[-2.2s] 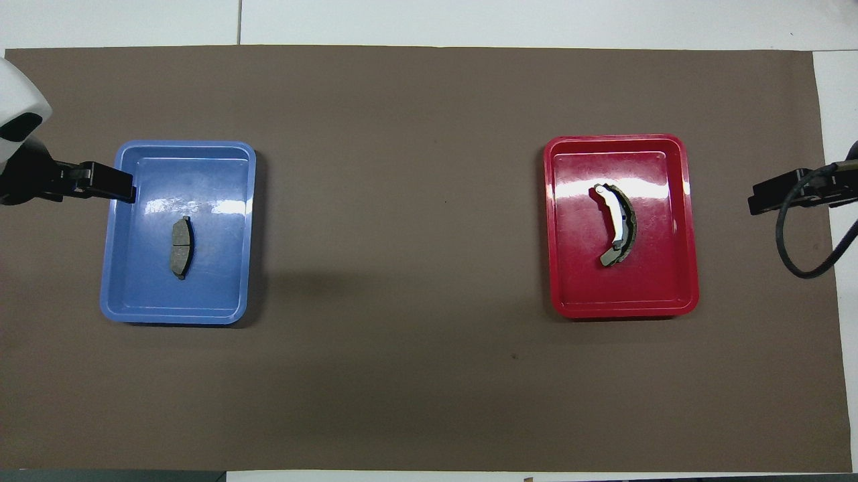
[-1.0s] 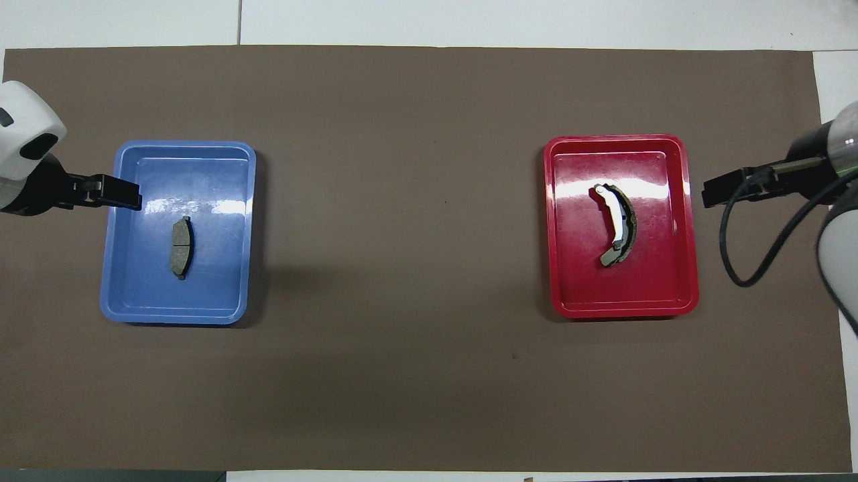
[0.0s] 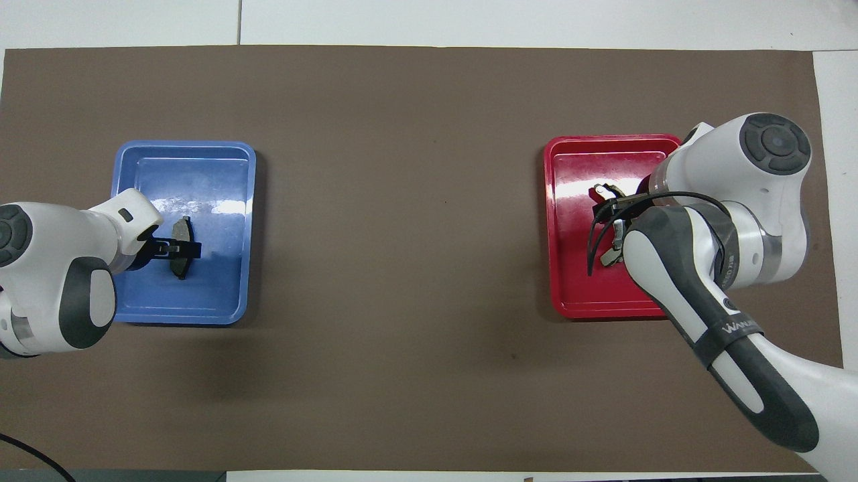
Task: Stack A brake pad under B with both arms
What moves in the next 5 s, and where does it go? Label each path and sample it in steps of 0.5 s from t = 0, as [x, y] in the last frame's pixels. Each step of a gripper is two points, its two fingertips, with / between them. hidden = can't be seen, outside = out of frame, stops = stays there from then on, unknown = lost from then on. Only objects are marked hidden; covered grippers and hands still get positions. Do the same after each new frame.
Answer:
small grey brake pad: [182, 248] [182, 248] [181, 247] [175, 235] [194, 205] [280, 202] hidden hidden hidden hidden [448, 249]
long curved brake shoe: [617, 224] [617, 224] [617, 224] [617, 224] [617, 224] [618, 224] [621, 222] [631, 214] [652, 201] [678, 193] [688, 195]
robot's left gripper: [192, 248]/[145, 247] [200, 250]/[155, 250] [191, 248]/[168, 248] [179, 234]/[160, 233] [196, 198]/[175, 199] [339, 209]/[317, 213] [418, 232]/[398, 234] [451, 245]/[432, 247] [460, 249]/[442, 251] [458, 246]/[440, 248] [460, 233]/[423, 236]
robot's right gripper: [650, 211]/[602, 218] [643, 220]/[597, 224] [637, 226]/[602, 229] [640, 230]/[605, 233] [640, 230]/[609, 233] [638, 231]/[614, 233] [636, 231]/[616, 233] [647, 219]/[626, 221] [680, 199]/[656, 201] [706, 201]/[679, 203] [714, 203]/[686, 206]

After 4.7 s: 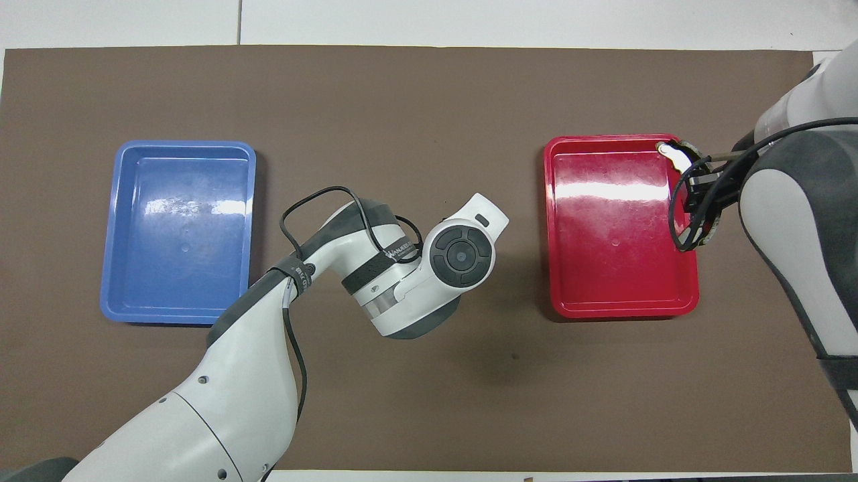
long curved brake shoe: [689, 194] [686, 196] [636, 201] [559, 209] [482, 222] [460, 237] [451, 241] [450, 244] stops
robot's left gripper: [460, 244]/[435, 246] [449, 211]/[406, 216] [392, 195]/[335, 197] [240, 178]/[168, 179] [97, 190]/[18, 193] [119, 196]/[46, 198] [118, 203]/[45, 206] [119, 208]/[47, 211] [119, 207]/[46, 212] stops
robot's right gripper: [715, 203]/[687, 205] [713, 203]/[685, 206] [684, 205]/[657, 210] [579, 213]/[552, 216] [504, 228]/[480, 230] [478, 241]/[457, 244] [470, 243]/[450, 245] [468, 248]/[447, 250] [469, 250]/[448, 252] [471, 254]/[451, 256] [481, 245]/[437, 249]

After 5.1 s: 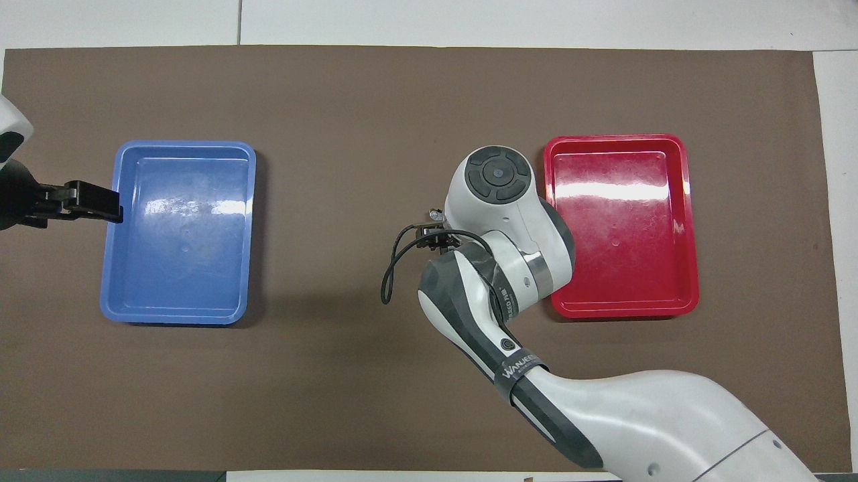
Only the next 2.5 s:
robot's right gripper: [483, 241]/[435, 244] [567, 209]/[511, 205] [722, 219]/[656, 213] [788, 226]/[714, 226] [823, 226]/[748, 225] [836, 231]/[759, 230]

